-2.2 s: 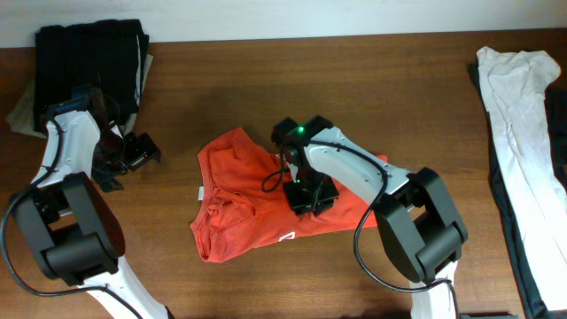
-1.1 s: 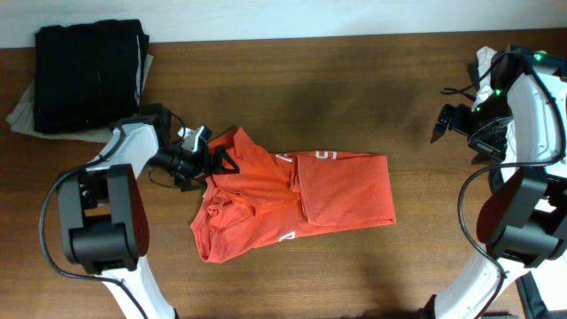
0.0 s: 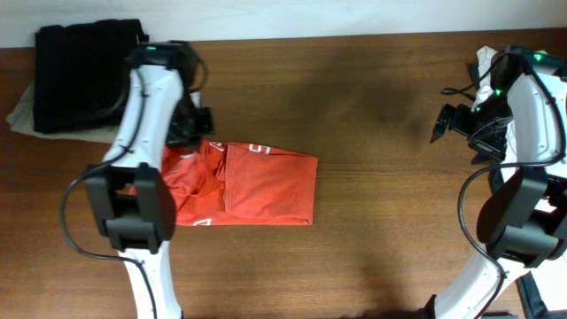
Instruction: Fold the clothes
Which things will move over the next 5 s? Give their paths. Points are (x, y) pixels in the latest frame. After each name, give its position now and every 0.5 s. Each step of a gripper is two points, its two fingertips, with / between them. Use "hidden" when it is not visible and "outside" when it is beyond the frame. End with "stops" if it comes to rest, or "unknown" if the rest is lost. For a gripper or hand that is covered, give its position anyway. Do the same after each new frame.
red T-shirt with white lettering: (232, 184) (250, 186) (265, 187) (266, 187) (267, 186) (268, 186) (271, 186) (276, 185) (276, 185) (278, 187) (281, 197)
robot's left gripper: (195, 153)/(195, 153) (252, 162)/(252, 162) (287, 162)/(287, 162) (287, 162)/(305, 166) (251, 144)/(276, 144) (278, 150)/(278, 150) (319, 164)/(340, 167) (234, 103)/(280, 109) (227, 168)/(260, 167) (253, 181)/(253, 181) (288, 235)/(296, 237)

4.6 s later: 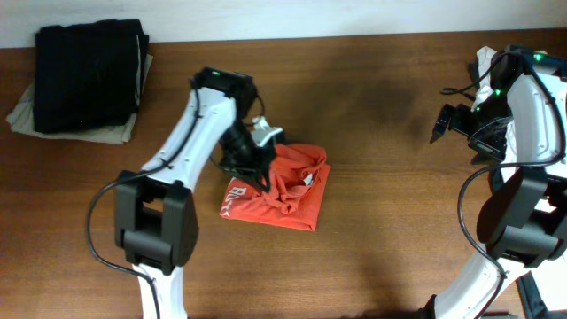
red T-shirt with white lettering: (278, 188) (282, 200) (285, 211) (287, 216) (292, 213) (299, 209) (299, 208) (300, 204) stops
robot's left gripper: (263, 187)/(263, 187) (300, 227)/(308, 229) (288, 172)/(315, 183) (296, 198)/(314, 205) (327, 196)/(327, 196) (355, 212)/(363, 217) (316, 170)/(318, 171) (339, 152)/(339, 152) (317, 113)/(357, 128) (292, 183)/(334, 197) (306, 219)/(342, 227)

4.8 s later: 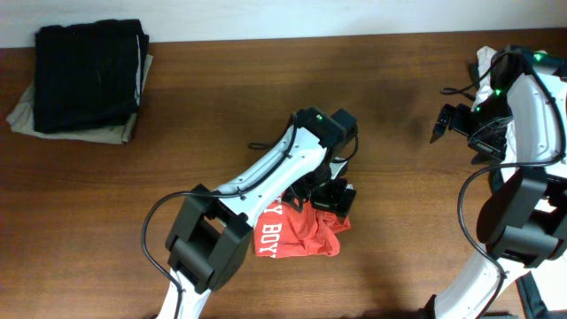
robot's left gripper: (303, 211)/(342, 222) (314, 228)/(333, 232) (329, 232)/(329, 232) (350, 233)/(351, 234) (334, 211)/(340, 216) (328, 227)/(330, 229) (320, 213)/(320, 213) (322, 240)/(322, 240) (198, 151)/(238, 144) (194, 192)/(232, 180) (236, 209)/(260, 198)

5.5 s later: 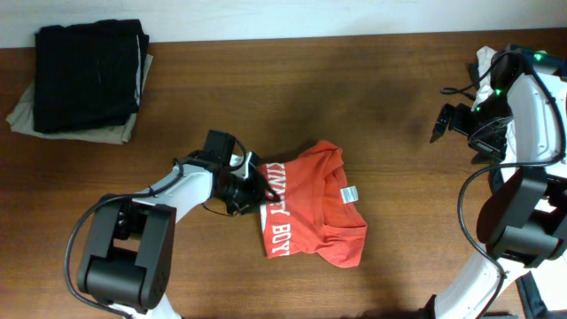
red T-shirt with white lettering: (312, 205) (235, 129) (190, 97) (151, 70) (120, 68) (100, 72) (87, 78) stops
robot's left gripper: (270, 204)/(278, 200) (210, 119)/(212, 119) (151, 82)/(153, 82) (115, 55)/(117, 55) (71, 54)/(73, 54) (41, 87)/(56, 79) (70, 76)/(73, 74) (74, 72)/(79, 69) (22, 99)/(32, 94) (42, 98)/(43, 98) (91, 133)/(91, 133)

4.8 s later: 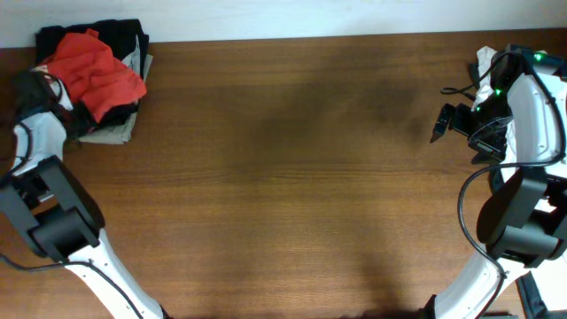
robot's left gripper: (84, 124)/(84, 124) (34, 51)/(34, 51) (57, 68)/(58, 68) (49, 61)/(88, 42) (67, 74)/(102, 53) (67, 74)/(102, 53) (68, 73)/(102, 53) (68, 73)/(102, 53) (68, 73)/(102, 53) (70, 73)/(104, 52) (178, 186)/(218, 182)
robot's right gripper: (432, 141)/(471, 161) (432, 141)/(471, 161) (432, 141)/(471, 161) (432, 129)/(470, 149) (468, 166)/(525, 182) (456, 193)/(514, 204) (373, 202)/(416, 184) (389, 192)/(438, 180) (384, 199)/(429, 188) stops

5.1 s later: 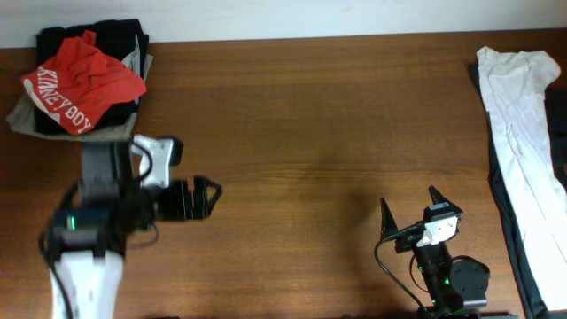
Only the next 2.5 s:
robot's left gripper: (177, 187)/(218, 186) (146, 189)/(196, 197) (134, 206)/(182, 201) stops

